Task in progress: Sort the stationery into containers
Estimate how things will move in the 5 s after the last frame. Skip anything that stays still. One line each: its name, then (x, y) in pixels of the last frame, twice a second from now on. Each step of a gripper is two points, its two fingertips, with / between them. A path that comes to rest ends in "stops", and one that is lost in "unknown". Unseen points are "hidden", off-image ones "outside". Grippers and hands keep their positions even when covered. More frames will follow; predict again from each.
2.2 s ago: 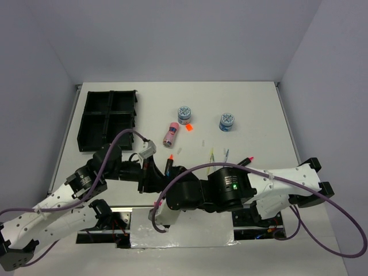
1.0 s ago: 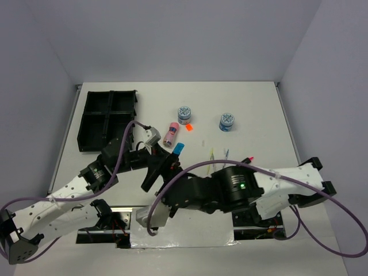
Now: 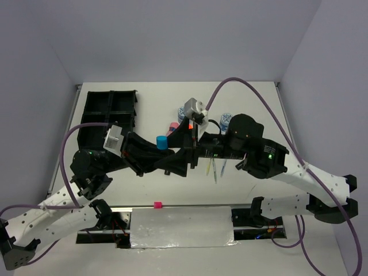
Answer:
blue-capped highlighter: (162, 151) (164, 152) (165, 151) (166, 152) (171, 155) (173, 158) (168, 154) (160, 150) (153, 151) (150, 149) (144, 140)
robot's left gripper: (173, 152)/(173, 157) (174, 154)/(173, 159) (177, 155)/(176, 160) (177, 156)/(177, 161) (179, 158)/(178, 163) (183, 162)/(182, 166) (175, 156)/(174, 161) (166, 153)/(164, 157) (161, 154)/(160, 158) (158, 149)/(158, 154) (157, 145)/(157, 150)
robot's right gripper: (153, 163)/(156, 144) (161, 153)/(165, 131) (157, 146)/(160, 133) (157, 143)/(159, 137) (163, 146)/(164, 141) (169, 152)/(170, 147) (164, 147)/(164, 143) (155, 145)/(155, 141) (146, 144)/(148, 140) (142, 153)/(145, 145) (145, 164)/(151, 141)

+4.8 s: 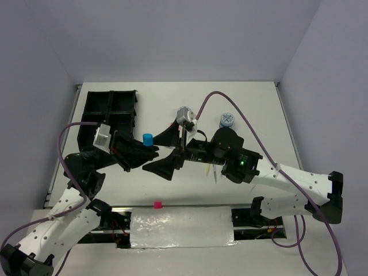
blue-capped highlighter: (148, 147) (138, 126) hidden hidden (123, 133) stops
orange-tipped black highlighter: hidden (169, 165) (169, 165) (169, 165) (169, 165) (169, 165) (169, 165) (168, 165) (165, 164) (152, 158) (138, 156)
robot's left gripper: (158, 147)/(158, 152) (148, 123)/(150, 125) (118, 139)/(122, 138) (114, 132)/(118, 131) (106, 132)/(123, 128) (124, 135)/(145, 134) (155, 163)/(173, 166) (164, 162)/(175, 164) (162, 169)/(167, 170) (145, 152)/(152, 153) (136, 152)/(143, 154)
robot's right gripper: (142, 166)/(147, 143) (186, 131)/(204, 122) (205, 136)/(224, 128) (201, 145)/(218, 134) (197, 147)/(213, 136) (194, 149)/(212, 143) (205, 153)/(224, 151) (207, 154)/(226, 150) (210, 148)/(231, 145) (228, 124)/(249, 124) (194, 136)/(209, 133)

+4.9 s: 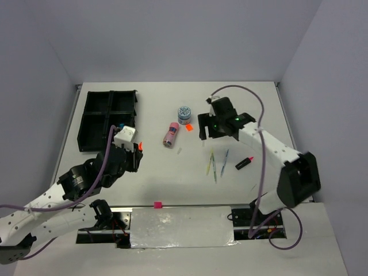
orange-tipped black highlighter: (138, 155) (140, 156) (141, 158) (143, 159) (144, 159) (153, 162) (184, 174) (185, 177) (183, 173) (182, 169) (183, 168)
orange cap: (189, 127) hidden hidden (189, 128) hidden hidden (202, 132) (205, 164) (194, 156) (185, 149) (187, 150)
robot's left gripper: (136, 151)/(143, 153) (136, 153)/(143, 155) (139, 154)/(146, 157) (140, 155)/(147, 157) (141, 155)/(147, 157) (149, 153)/(155, 156) (189, 167)/(189, 174) (188, 171)/(185, 179) (187, 163)/(185, 171) stops
robot's right gripper: (200, 136)/(216, 133) (181, 132)/(194, 126) (184, 127)/(193, 123) (186, 128)/(192, 125) (186, 128)/(190, 126) (193, 124)/(198, 122) (200, 136)/(201, 129) (204, 166)/(201, 156) (184, 153)/(184, 144) stops

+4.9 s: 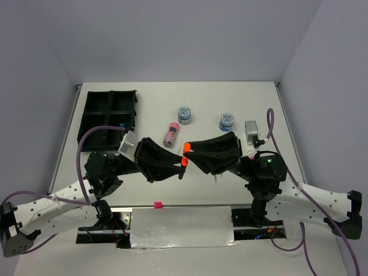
orange-tipped black highlighter: (183, 168) (183, 166) (183, 164) (183, 155) (176, 138) (172, 134) (169, 135) (174, 134) (178, 147) (180, 158) (179, 160)
orange cap: (187, 149) (185, 153) (185, 152) (185, 143) (178, 126) (175, 122) (172, 123) (177, 124) (181, 140) (182, 152) (181, 155)
robot's left gripper: (186, 160)/(184, 169) (185, 159)/(184, 167) (184, 156)/(184, 164) (184, 148)/(185, 156) (175, 130)/(180, 137) (170, 127)/(176, 133) (167, 128)/(172, 134) (172, 124)/(185, 142) (182, 141)/(188, 162) (187, 157)/(188, 164) (188, 161)/(188, 167)
robot's right gripper: (184, 151)/(185, 143) (183, 155)/(183, 148) (183, 158)/(183, 149) (182, 160)/(186, 142) (175, 126)/(188, 118) (164, 127)/(173, 124) (166, 127)/(168, 126) (169, 129)/(172, 127) (175, 145)/(175, 140) (177, 158)/(176, 153) (178, 167)/(175, 138)

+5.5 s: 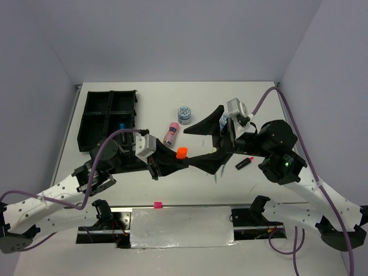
orange-tipped black highlighter: (180, 159) (183, 158) (181, 156) (179, 154) (177, 156) (169, 152) (160, 148) (150, 141) (120, 109) hidden (118, 137)
orange cap: (182, 153) (186, 150) (185, 148) (183, 146) (181, 148) (172, 144) (163, 138) (151, 130) (117, 100) hidden (120, 131)
robot's left gripper: (188, 159)/(189, 165) (191, 158)/(192, 163) (191, 157)/(192, 162) (184, 153)/(184, 157) (182, 158)/(181, 162) (174, 152)/(173, 156) (168, 150)/(167, 154) (155, 137)/(158, 139) (113, 125)/(117, 124) (109, 128)/(118, 125) (112, 120)/(131, 116)
robot's right gripper: (182, 158)/(183, 130) (175, 152)/(176, 135) (176, 149)/(176, 144) (175, 146)/(175, 142) (171, 151)/(170, 147) (164, 145)/(164, 142) (157, 144)/(158, 140) (175, 107)/(188, 96) (200, 128)/(216, 118) (200, 133)/(215, 122) (202, 134)/(221, 131)

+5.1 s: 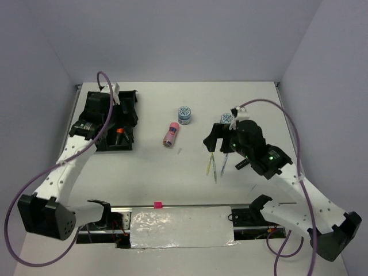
pink-tipped black highlighter: (244, 163) hidden (244, 163) (244, 162) (243, 161) (232, 149) (220, 141) (223, 143) (228, 144) stops
robot's left gripper: (117, 120)/(136, 117) (115, 149)/(135, 149) (120, 147)/(140, 148) (122, 147)/(142, 149) (123, 148)/(143, 150) (124, 149)/(144, 151) (149, 174)/(169, 176) (152, 198)/(171, 203) (147, 204)/(163, 206) (154, 200)/(162, 202) (170, 168)/(178, 170)
robot's right gripper: (204, 140)/(223, 140) (240, 151)/(255, 165) (241, 153)/(253, 165) (241, 157)/(249, 165) (243, 159)/(247, 163) (245, 150)/(249, 153) (211, 143)/(217, 141) (227, 141)/(233, 140) (223, 144)/(229, 143) (224, 145)/(230, 143) (228, 144)/(235, 142)

